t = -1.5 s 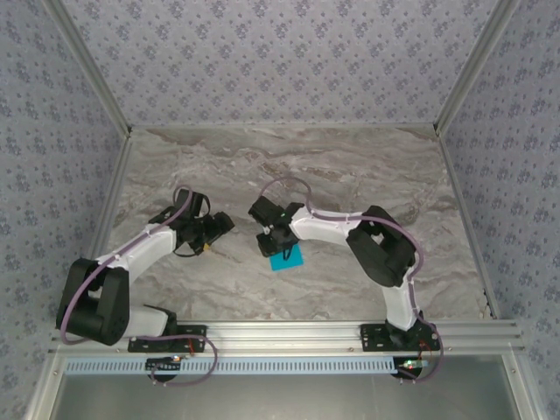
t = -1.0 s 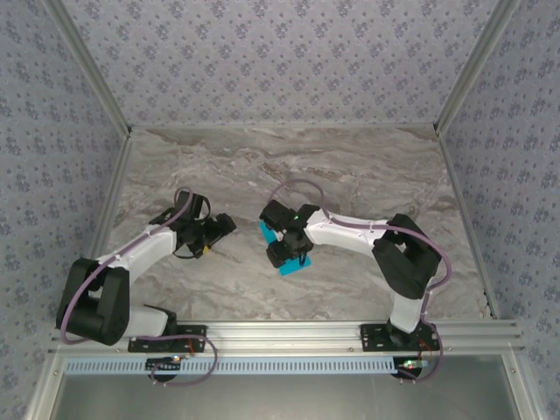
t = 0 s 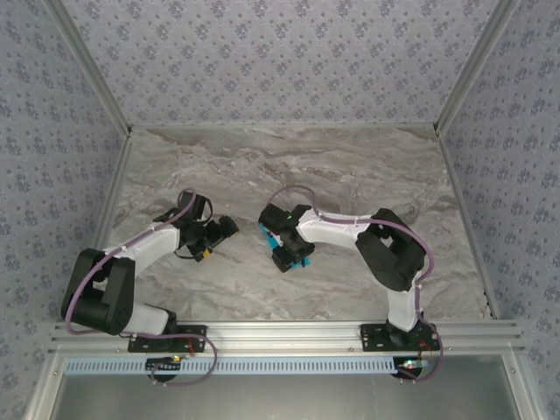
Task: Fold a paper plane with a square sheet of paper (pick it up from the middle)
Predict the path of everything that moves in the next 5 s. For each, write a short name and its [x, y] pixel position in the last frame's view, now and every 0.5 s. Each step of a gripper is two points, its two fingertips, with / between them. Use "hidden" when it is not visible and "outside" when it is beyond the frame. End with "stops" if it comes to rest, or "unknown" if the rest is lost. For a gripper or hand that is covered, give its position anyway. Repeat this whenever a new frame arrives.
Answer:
robot's left gripper: [212, 251]/[234, 233] [220, 248]/[243, 232] [228, 243]/[249, 228] [230, 243]/[251, 228] [231, 242]/[252, 227] [229, 244]/[249, 228] [229, 245]/[250, 229] [237, 247]/[254, 234] [251, 261]/[266, 251] [252, 261]/[265, 252] [256, 268]/[267, 261]
robot's right gripper: [285, 266]/[299, 256] [284, 263]/[299, 257] [283, 262]/[299, 257] [283, 260]/[299, 257] [283, 260]/[299, 257] [276, 262]/[292, 260] [265, 218]/[285, 217] [282, 221]/[299, 220] [289, 221]/[297, 221] stops

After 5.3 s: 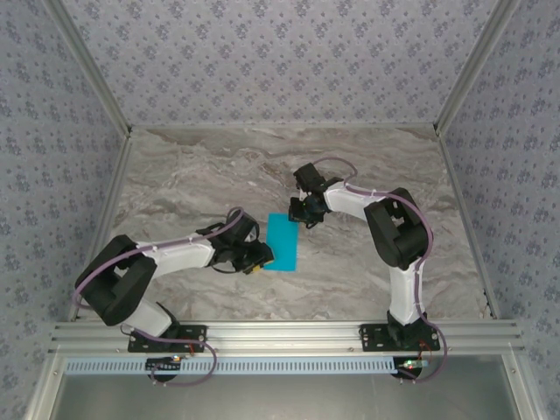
robot's left gripper: [262, 266]/[271, 260] [259, 268]/[269, 262] [263, 267]/[267, 265] [264, 267]/[270, 264] [262, 267]/[270, 263] [245, 252]/[257, 245] [209, 255]/[225, 239] stops
robot's right gripper: [292, 220]/[297, 220] [293, 219]/[297, 220] [293, 220]/[297, 220] [293, 220]/[297, 220] [293, 220]/[297, 220] [288, 221]/[297, 221] [263, 255]/[277, 248] [262, 265]/[279, 255] [265, 263]/[280, 255] stops

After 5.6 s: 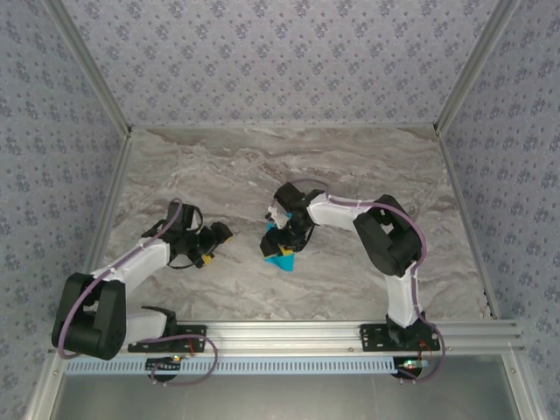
robot's left gripper: [214, 255]/[230, 238] [216, 254]/[232, 237] [216, 254]/[232, 237] [219, 253]/[235, 237] [240, 255]/[248, 247] [260, 257]/[263, 254] [265, 257]/[268, 254] [267, 256]/[270, 253] [263, 258]/[266, 255] [259, 252]/[262, 250] [268, 254]/[269, 254]
robot's right gripper: [266, 257]/[280, 255] [265, 258]/[281, 255] [267, 265]/[283, 255] [269, 259]/[283, 255] [271, 255]/[282, 255] [272, 252]/[281, 253] [272, 250]/[281, 253] stops

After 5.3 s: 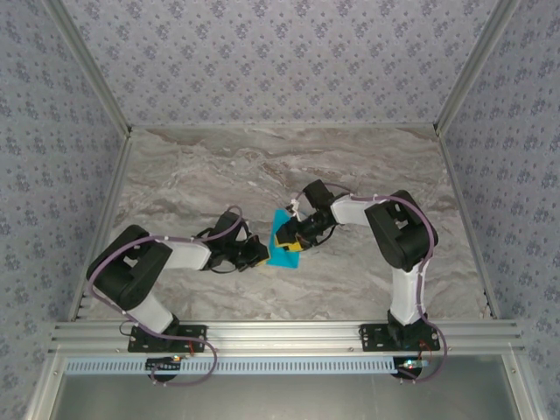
robot's left gripper: [269, 257]/[269, 257] [270, 257]/[270, 257] [273, 254]/[274, 253] [282, 243]/[284, 241] [284, 244]/[286, 242] [284, 244]/[286, 242] [289, 239]/[290, 237] [290, 240]/[292, 239] stops
robot's right gripper: [276, 245]/[284, 249] [285, 233]/[295, 236] [292, 239]/[298, 240] [291, 238]/[297, 240] [295, 235]/[305, 239] [292, 243]/[294, 243] [298, 243]/[299, 244] [297, 240]/[298, 240] stops

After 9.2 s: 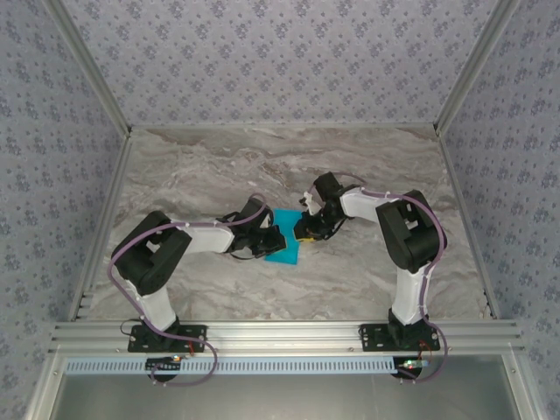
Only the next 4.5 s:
robot's left gripper: [283, 248]/[284, 247] [275, 242]/[279, 240] [262, 247]/[265, 246] [262, 247]/[264, 246] [252, 246]/[254, 245] [265, 242]/[267, 241] [276, 247]/[278, 247] [279, 246]/[280, 245] [283, 241]/[285, 240] [283, 244]/[284, 243]
robot's right gripper: [295, 239]/[299, 240] [294, 240]/[294, 240] [280, 240]/[280, 240] [279, 242]/[279, 242] [275, 250]/[275, 250] [287, 245]/[287, 245] [289, 241]/[290, 241] [291, 241]/[292, 241] stops

